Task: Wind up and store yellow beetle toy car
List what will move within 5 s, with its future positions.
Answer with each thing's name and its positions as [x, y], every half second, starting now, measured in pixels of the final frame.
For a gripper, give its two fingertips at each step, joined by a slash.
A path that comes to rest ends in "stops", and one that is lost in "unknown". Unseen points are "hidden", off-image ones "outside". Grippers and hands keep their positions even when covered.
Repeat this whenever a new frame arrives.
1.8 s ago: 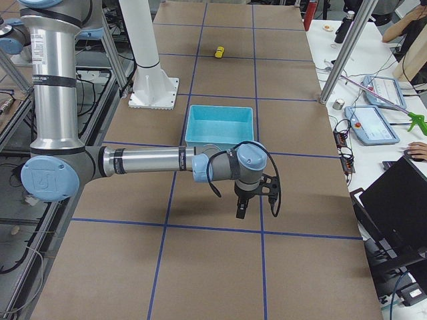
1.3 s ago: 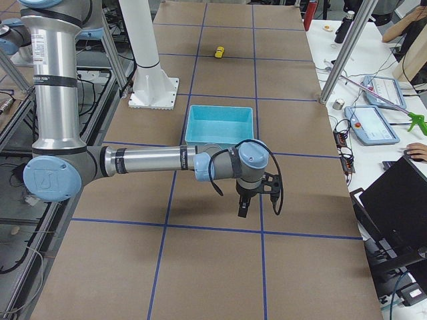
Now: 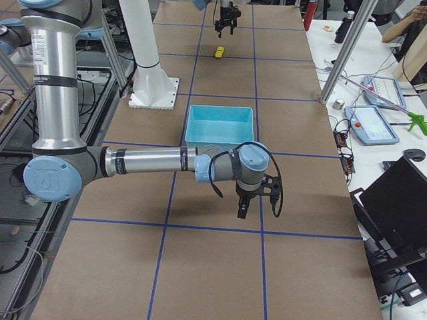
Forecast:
robot's left gripper: [231, 35]/[220, 38] [227, 41]/[214, 42] [224, 45]/[212, 44] [223, 48]/[210, 46] [224, 48]/[212, 47] [225, 52]/[214, 51] [226, 54]/[215, 53] [226, 55]/[215, 53] [225, 55]/[215, 54] [223, 55]/[216, 55] [228, 51]/[221, 50]

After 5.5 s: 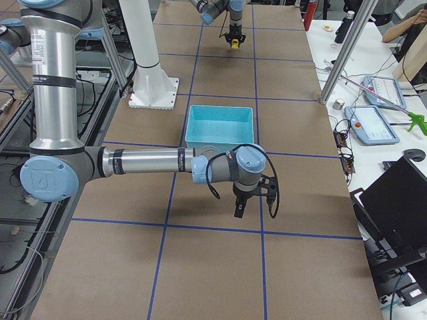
yellow beetle toy car: [235, 44] [240, 46] [245, 48] [247, 50] [245, 53] [244, 55] stops
robot's left gripper: [238, 47]/[232, 47] [250, 49]/[243, 48] [251, 51]/[245, 50] [250, 54]/[243, 53] [249, 57]/[242, 57] [247, 59]/[240, 59] stops

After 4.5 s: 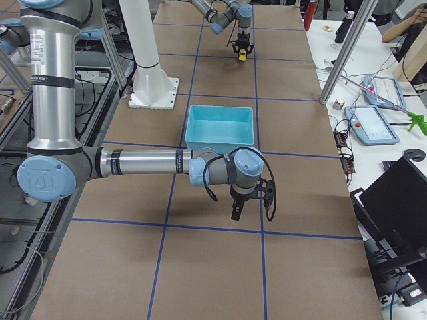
yellow beetle toy car: [242, 55] [241, 54] [241, 53] [240, 52] [239, 51] [239, 49] [239, 48] [238, 46] [237, 45] [236, 49] [235, 53]
robot's left gripper: [245, 59]/[239, 58] [245, 58]/[238, 58] [244, 57]/[237, 56] [243, 56]/[236, 56] [243, 55]/[236, 54] [243, 53]/[236, 52] [242, 51]/[236, 50] [241, 50]/[235, 49] [240, 48]/[234, 47] stops

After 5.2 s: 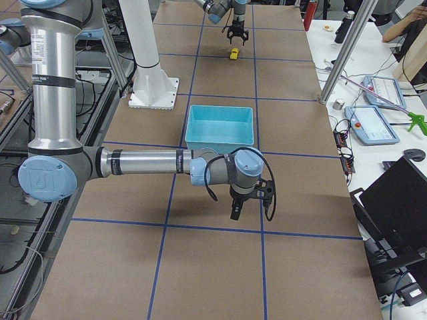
yellow beetle toy car: [234, 54] [225, 80] [217, 105] stops
robot's left gripper: [243, 45]/[231, 44] [243, 45]/[232, 43] [243, 45]/[232, 43] [248, 38]/[236, 38] [256, 14]/[245, 16] outside outside outside stops
robot's right gripper: [238, 195]/[234, 216] [238, 195]/[234, 216] [238, 194]/[233, 215] [239, 192]/[235, 213] [241, 171]/[241, 191] [245, 110]/[251, 126] [230, 76]/[243, 86] [223, 82]/[240, 84] [214, 87]/[230, 88] [210, 94]/[226, 93] [209, 98]/[224, 97]

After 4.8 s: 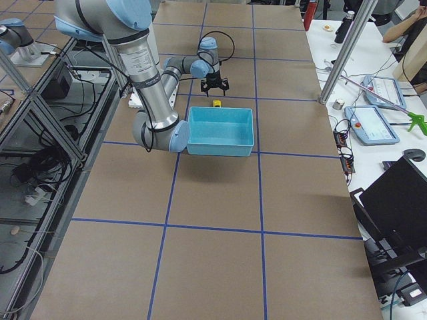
yellow beetle toy car: [217, 105] [217, 105] [217, 105] [217, 105] [217, 105] [217, 102] [218, 96] [219, 90] [219, 93] [219, 100] [219, 107]
robot's right gripper: [209, 97]/[224, 95] [208, 100]/[223, 98] [210, 102]/[225, 100] [211, 104]/[226, 102] [211, 105]/[226, 103] [210, 106]/[224, 104] [213, 106]/[220, 106] [215, 93]/[222, 92] [222, 83]/[230, 82] [221, 91]/[229, 91] [216, 104]/[225, 104]

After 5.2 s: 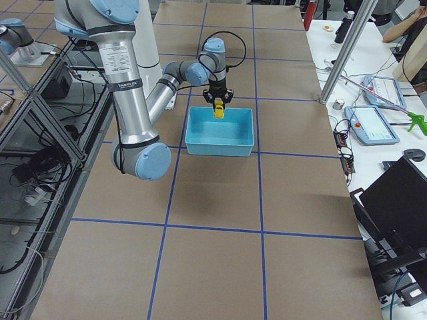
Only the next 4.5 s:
yellow beetle toy car: [219, 109] [221, 122] [220, 130] [221, 136] [221, 136] [221, 136] [221, 136] hidden hidden hidden
robot's right gripper: [215, 108]/[224, 108] [217, 121]/[225, 121] [217, 131]/[226, 131] [214, 131]/[226, 131] [211, 119]/[228, 119] [228, 116]/[245, 123] [243, 140]/[253, 156] [240, 166]/[243, 187] [237, 178]/[237, 200] [234, 183]/[234, 205]

